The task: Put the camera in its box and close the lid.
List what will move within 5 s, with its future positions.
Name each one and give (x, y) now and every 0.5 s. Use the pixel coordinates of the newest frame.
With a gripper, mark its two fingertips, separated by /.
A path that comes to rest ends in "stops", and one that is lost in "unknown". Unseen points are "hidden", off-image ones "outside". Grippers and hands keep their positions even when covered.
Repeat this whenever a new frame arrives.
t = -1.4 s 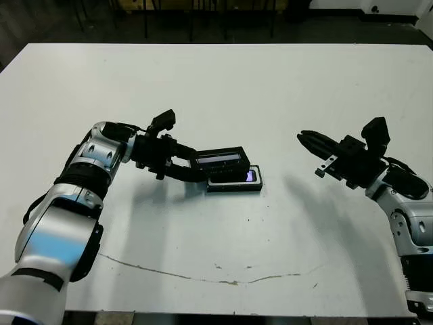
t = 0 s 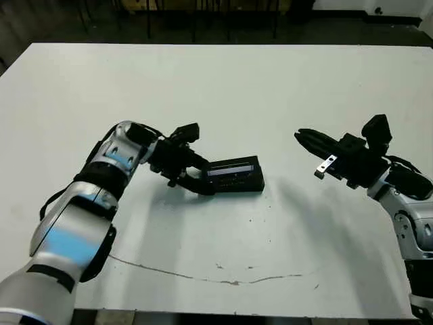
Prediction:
left gripper: (216, 192)/(214, 167) (219, 193)/(218, 167) (221, 193)/(221, 167) (221, 194)/(221, 166) (216, 195)/(218, 164) (211, 197)/(213, 161) (173, 206)/(179, 167) (158, 167)/(143, 132) (207, 103)/(185, 95) (223, 131)/(208, 125) (238, 159)/(230, 155)
right gripper: (294, 134)/(298, 130) (295, 137)/(299, 133) (295, 140)/(299, 136) (294, 141)/(298, 136) (292, 142)/(297, 137) (291, 142)/(295, 137) (289, 142)/(293, 137) (286, 142)/(290, 137) (283, 138)/(288, 133) (286, 137)/(290, 133) (289, 136)/(293, 132)

